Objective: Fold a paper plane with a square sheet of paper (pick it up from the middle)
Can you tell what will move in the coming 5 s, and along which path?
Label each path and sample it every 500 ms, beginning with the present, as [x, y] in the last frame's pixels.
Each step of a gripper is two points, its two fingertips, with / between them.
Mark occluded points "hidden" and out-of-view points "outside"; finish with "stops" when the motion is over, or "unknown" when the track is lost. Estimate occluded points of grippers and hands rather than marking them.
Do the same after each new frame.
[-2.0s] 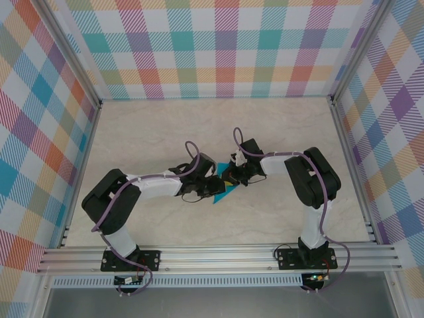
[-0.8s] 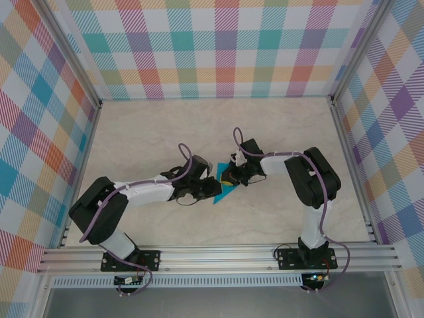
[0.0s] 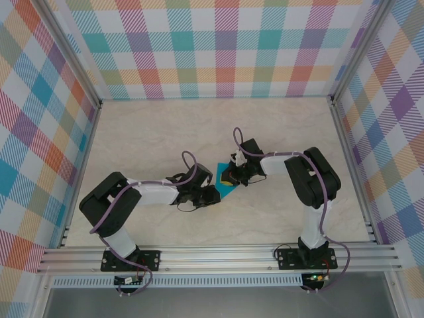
robot's left gripper: [217, 202]/[219, 201] [212, 206]/[214, 205] [221, 189]/[223, 188] [217, 195]/[218, 195] [218, 192]/[220, 191] [220, 198]/[222, 197] [216, 201]/[218, 199] [213, 199]/[215, 197] [220, 191]/[222, 189] stops

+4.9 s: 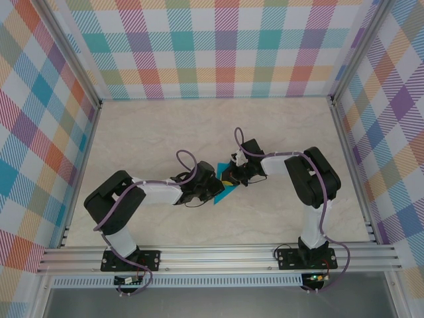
robot's right gripper: [221, 182]/[221, 182] [221, 181]/[222, 182] [223, 178]/[223, 178] [221, 186]/[221, 186] [220, 182]/[220, 182] [222, 181]/[222, 181] [223, 176]/[223, 176] [227, 171]/[227, 171] [229, 168]/[229, 168] [230, 166]/[230, 166] [235, 160]/[235, 160]

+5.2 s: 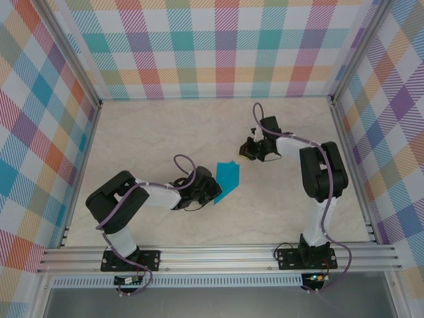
robot's left gripper: [219, 192]/[220, 192] [219, 192]/[220, 192] [219, 192]/[219, 192] [219, 192]/[219, 192] [217, 195]/[217, 195] [215, 198]/[216, 198] [219, 192]/[221, 191] [218, 195]/[220, 194] [211, 202]/[213, 200] [210, 197]/[214, 194] [214, 201]/[217, 198]
robot's right gripper: [239, 155]/[239, 155] [226, 171]/[226, 171] [227, 172]/[227, 172] [235, 162]/[235, 162] [227, 166]/[227, 166] [222, 181]/[222, 181] stops

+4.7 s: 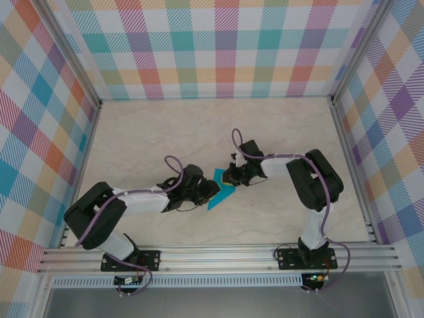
robot's left gripper: [216, 193]/[219, 190] [211, 204]/[214, 201] [217, 195]/[220, 192] [215, 204]/[218, 201] [207, 211]/[210, 209] [214, 187]/[218, 186] [212, 191]/[215, 190] [211, 190]/[216, 190] [209, 192]/[213, 192] stops
robot's right gripper: [223, 182]/[223, 182] [223, 182]/[223, 182] [223, 182]/[223, 182] [223, 182]/[223, 182] [223, 182]/[223, 182] [224, 180]/[225, 180] [235, 180]/[239, 182] [234, 189]/[238, 192] stops

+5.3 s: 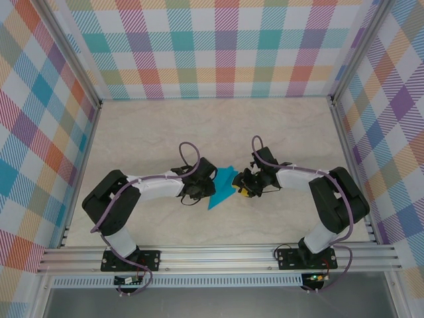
blue folded paper: [223, 185] [223, 185] [223, 185] [223, 185] [223, 185] [222, 185] [221, 184] [221, 184] [232, 182] [252, 180] [230, 190]
robot's left gripper: [206, 192]/[211, 190] [211, 184]/[216, 183] [210, 185]/[214, 184] [210, 185]/[214, 184] [210, 185]/[214, 184] [210, 185]/[214, 184] [210, 185]/[214, 184] [210, 185]/[214, 184] [203, 182]/[207, 180] [179, 185]/[186, 181] [165, 188]/[175, 182]
robot's right gripper: [233, 186]/[238, 191] [231, 186]/[237, 191] [229, 186]/[235, 191] [229, 183]/[236, 187] [230, 186]/[236, 190] [225, 184]/[232, 189] [220, 178]/[227, 183] [222, 180]/[226, 183] [222, 177]/[222, 177] [250, 165]/[250, 165] [220, 183]/[228, 180]

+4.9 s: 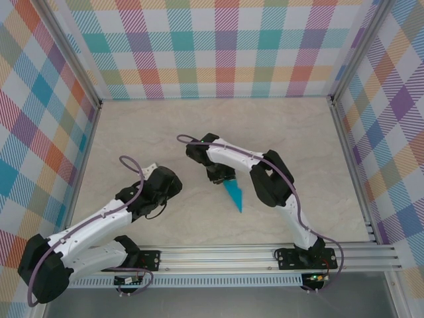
robot's left gripper: [166, 188]/[176, 182] [167, 191]/[179, 184] [173, 201]/[185, 195] [179, 197]/[191, 191] [186, 196]/[197, 190] [188, 192]/[199, 186] [188, 194]/[199, 188] [192, 193]/[202, 187] [198, 192]/[208, 186] [204, 194]/[213, 188] [209, 195]/[219, 190]
robot's right gripper: [227, 180]/[232, 179] [211, 173]/[228, 171] [210, 183]/[227, 181] [219, 184]/[233, 182] [239, 185]/[249, 188] [225, 179]/[233, 181] [232, 186]/[234, 187] [238, 180]/[243, 182] [231, 197]/[231, 197] [234, 200]/[234, 200] [236, 202]/[236, 202]

